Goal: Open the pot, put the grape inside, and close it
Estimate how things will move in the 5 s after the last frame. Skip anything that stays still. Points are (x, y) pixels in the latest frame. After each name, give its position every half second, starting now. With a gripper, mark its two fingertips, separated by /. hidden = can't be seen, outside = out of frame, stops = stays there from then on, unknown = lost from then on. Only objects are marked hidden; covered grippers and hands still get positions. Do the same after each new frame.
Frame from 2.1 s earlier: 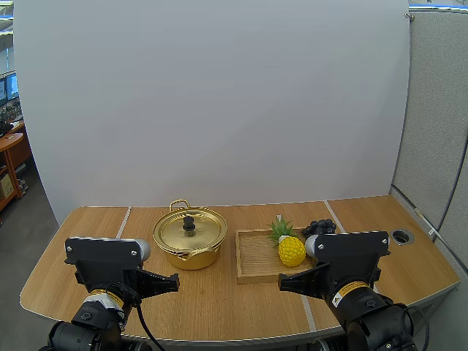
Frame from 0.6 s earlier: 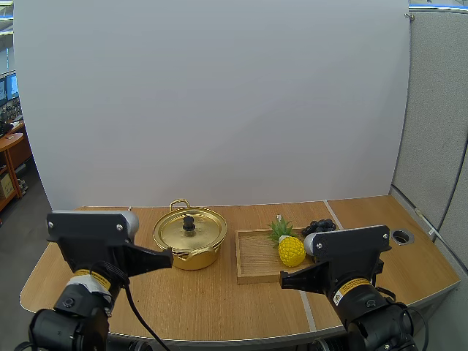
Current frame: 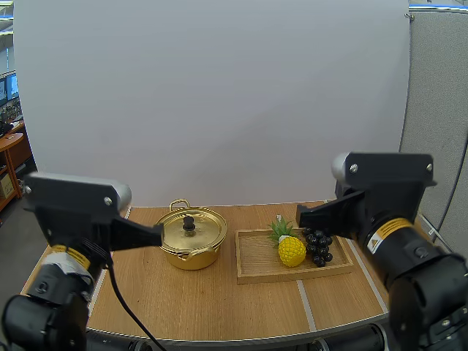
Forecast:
robot's left gripper: (122, 191)/(122, 191) (88, 150)/(88, 150) (87, 162)/(87, 162) (133, 179)/(133, 179) (161, 192)/(161, 192) (169, 200)/(169, 200) (154, 190)/(184, 202) (154, 184)/(184, 197) (153, 180)/(184, 193) (154, 183)/(184, 196) (154, 186)/(184, 201)
robot's right gripper: (342, 189)/(342, 189) (374, 170)/(374, 170) (388, 187)/(388, 187) (371, 202)/(371, 202) (351, 217)/(351, 217) (344, 227)/(344, 227) (321, 230)/(360, 226) (320, 230)/(361, 226) (320, 230)/(361, 226) (314, 230)/(356, 227) (310, 230)/(352, 229)

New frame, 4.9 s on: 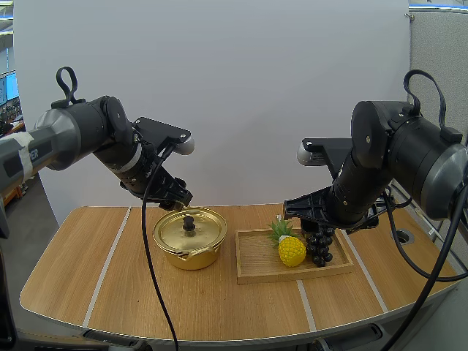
gold pot lid with black knob: (189, 230) (189, 230) (189, 230) (189, 230) (189, 230) (189, 230) (189, 230) (189, 209) (179, 132) (162, 45) (148, 0)
robot's left gripper: (154, 187)/(184, 200) (158, 178)/(186, 194) (176, 184)/(198, 199) (180, 196)/(199, 210) (187, 200)/(204, 216) (186, 213)/(204, 228) (191, 218)/(197, 224) (190, 198)/(197, 203) (179, 115)/(188, 121) (155, 20)/(168, 26) outside
robot's right gripper: (310, 230)/(352, 229) (310, 230)/(352, 229) (308, 230)/(350, 229) (308, 230)/(350, 229) (308, 230)/(351, 229) (308, 230)/(351, 229) (308, 230)/(351, 229) (308, 230)/(351, 229) (308, 230)/(351, 229) (308, 230)/(351, 229) (328, 230)/(370, 226)

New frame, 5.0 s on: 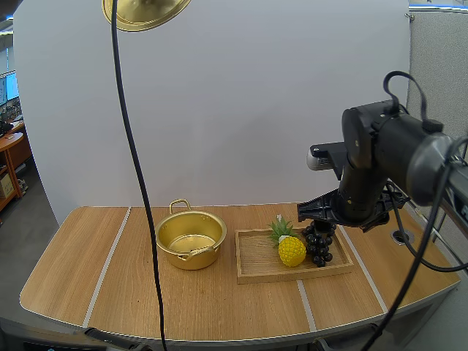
bunch of dark grapes: (320, 241) (320, 241) (320, 241) (320, 241) (320, 242) (320, 242) (320, 243) (320, 243) (321, 242) (315, 230) (293, 207)
robot's right gripper: (328, 230)/(370, 226) (321, 232)/(359, 228) (325, 222)/(359, 222) (316, 227)/(347, 228) (313, 237)/(343, 238) (309, 244)/(338, 246) (308, 247)/(337, 250) (308, 247)/(337, 249) (313, 247)/(330, 249) (320, 216)/(337, 217) (299, 174)/(316, 176)

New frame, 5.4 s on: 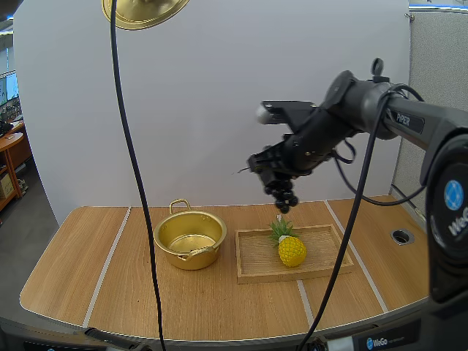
bunch of dark grapes: (276, 188) (208, 190) (195, 208) (194, 228) (193, 235) (193, 235) (191, 236) (189, 237) stops
robot's right gripper: (260, 179)/(276, 176) (197, 186)/(212, 181) (185, 205)/(198, 200) (185, 231)/(198, 226) (186, 239)/(198, 234) (185, 240)/(197, 235) (188, 240)/(202, 233) (185, 243)/(209, 231) (181, 213)/(206, 200) (191, 182)/(220, 168) (208, 156)/(241, 142)

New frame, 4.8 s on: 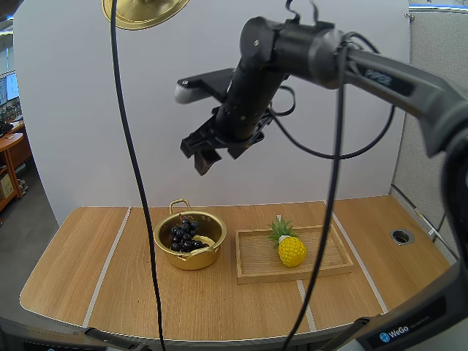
gold pot lid with black knob: (148, 0) (148, 0) (148, 0) (148, 0) (148, 0) (148, 0) (148, 0) (148, 0) (148, 13) (151, 35) (163, 96)
robot's left gripper: outside outside outside outside outside outside outside outside outside (142, 7)/(155, 14) (160, 78)/(171, 85)
robot's right gripper: (204, 163)/(236, 149) (228, 140)/(257, 129) (266, 135)/(267, 135) (297, 118)/(298, 118) (288, 202)/(288, 202) (288, 235)/(288, 235) (287, 235)/(287, 235) (285, 229)/(285, 229) (284, 223)/(284, 223) (284, 223)/(284, 223) (291, 221)/(291, 221)

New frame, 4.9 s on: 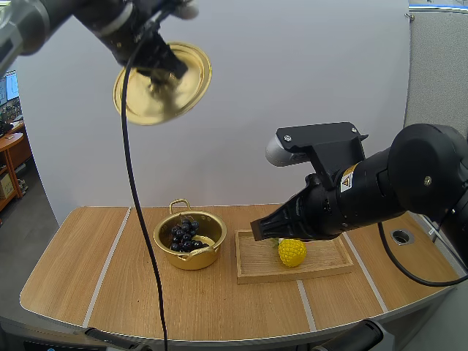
gold pot lid with black knob: (162, 83) (165, 146) (177, 180) (182, 208) (187, 220) (190, 225) (190, 228) stops
robot's left gripper: (157, 57)/(169, 64) (163, 126)/(174, 134) (178, 162)/(187, 169) (183, 192)/(191, 199) (188, 206)/(195, 212) (191, 214)/(197, 220) (191, 216)/(197, 222) (187, 216)/(201, 229) (183, 202)/(201, 218) (169, 159)/(192, 181) (145, 113)/(177, 139)

